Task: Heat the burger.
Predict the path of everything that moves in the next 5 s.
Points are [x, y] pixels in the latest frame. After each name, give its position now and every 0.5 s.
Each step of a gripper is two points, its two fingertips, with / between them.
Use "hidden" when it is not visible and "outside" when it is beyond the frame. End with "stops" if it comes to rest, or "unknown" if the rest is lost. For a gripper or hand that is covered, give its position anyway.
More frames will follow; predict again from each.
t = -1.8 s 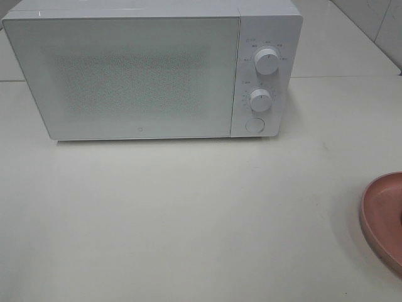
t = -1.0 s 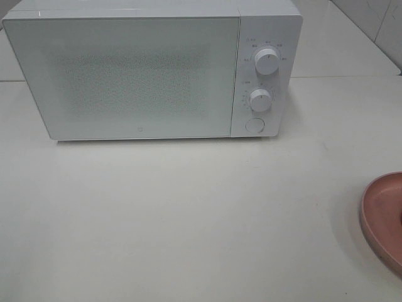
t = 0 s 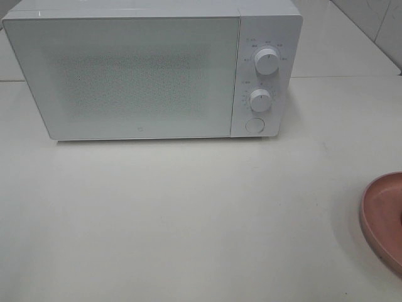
black robot gripper: outside outside outside outside [378, 94]/[383, 94] [345, 107]/[350, 107] [300, 121]/[306, 122] [281, 128]/[287, 129] [271, 127]/[278, 128] [280, 127]/[284, 131] [283, 143]/[284, 150]

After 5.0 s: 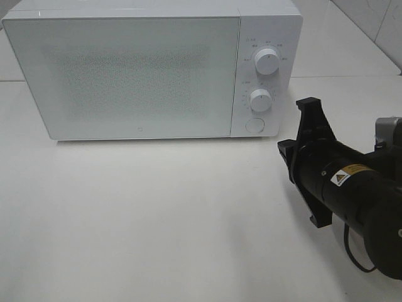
white microwave door: [129, 78] [129, 78] [129, 78] [129, 78] [129, 78] [129, 78] [129, 78] [129, 78] [129, 78] [118, 101] [84, 130]
black robot gripper: [283, 143]/[284, 150] [276, 144]/[278, 150] [267, 137]/[268, 143] [256, 138]/[258, 143] [253, 130]/[254, 135] [253, 126]/[253, 131] [253, 125]/[253, 130] [252, 123]/[253, 128] stops

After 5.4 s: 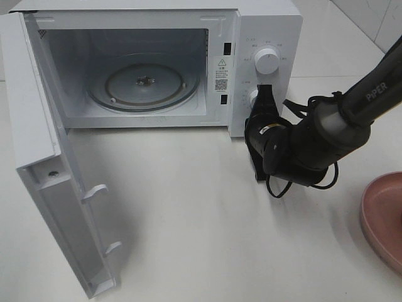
white microwave door: [49, 148] [36, 152] stops
black robot gripper: [251, 123]/[251, 128] [256, 118]/[256, 123] [247, 126]/[249, 130] [239, 133]/[242, 137] [258, 177]/[264, 175] [305, 209]/[319, 206] [337, 227]/[360, 223] [352, 233]/[373, 227] [357, 244]/[378, 237] [355, 245]/[375, 239] [358, 247]/[377, 240]

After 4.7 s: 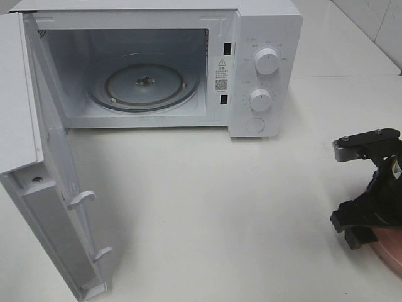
pink plate: [401, 226] [401, 226] [401, 226] [401, 224] [401, 221] [401, 217] [401, 204] [401, 190] [401, 176] [401, 162] [393, 164]
black robot gripper: [354, 246]/[374, 240] [361, 248]/[379, 241] [368, 250]/[384, 242] [373, 249]/[387, 242] [378, 245]/[388, 240] [383, 242]/[389, 238] [384, 229]/[390, 225] [386, 216]/[391, 213] [386, 204]/[391, 200] [383, 196]/[387, 192] [372, 203]/[375, 198]

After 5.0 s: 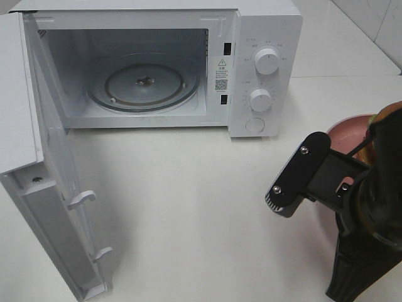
pink plate: [393, 164] [364, 170] [327, 171] [290, 167] [254, 174] [229, 178] [217, 169] [204, 154] [190, 138] [157, 127] [147, 126]
burger: [401, 142] [374, 147] [332, 147] [286, 142] [242, 147] [215, 150] [205, 140] [192, 126] [179, 111] [148, 102] [138, 102]
black robot gripper: [372, 203]/[375, 198] [355, 215]/[357, 209] [330, 218]/[331, 211] [305, 214]/[304, 207] [280, 220]/[278, 213] [260, 223]/[258, 216] [250, 213]/[247, 206] [235, 194]/[233, 187] [220, 176]/[218, 169] [188, 162]/[185, 155] [179, 160]/[177, 154]

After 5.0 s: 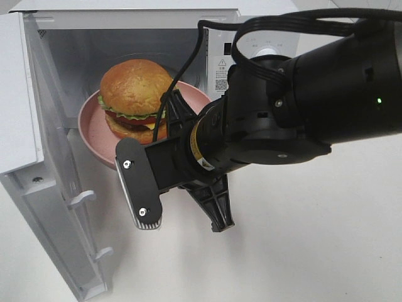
pink plate: [147, 126] [153, 117] [149, 121] [146, 119] [136, 111] [135, 90] [135, 86] [137, 79] [139, 72] [138, 72] [138, 75]
burger: [138, 102] [144, 91] [141, 97] [139, 96] [131, 90] [126, 69] [126, 64] [129, 59] [132, 53] [131, 53] [132, 57]
black robot gripper: [179, 160]/[177, 154] [185, 148]/[183, 142] [180, 149]/[178, 143] [173, 145]/[171, 140] [159, 136]/[157, 130] [150, 115]/[148, 109] [148, 109]/[147, 104] [150, 102]/[148, 97] [151, 95]/[150, 89] [148, 94]/[146, 88] [149, 101]/[145, 81]

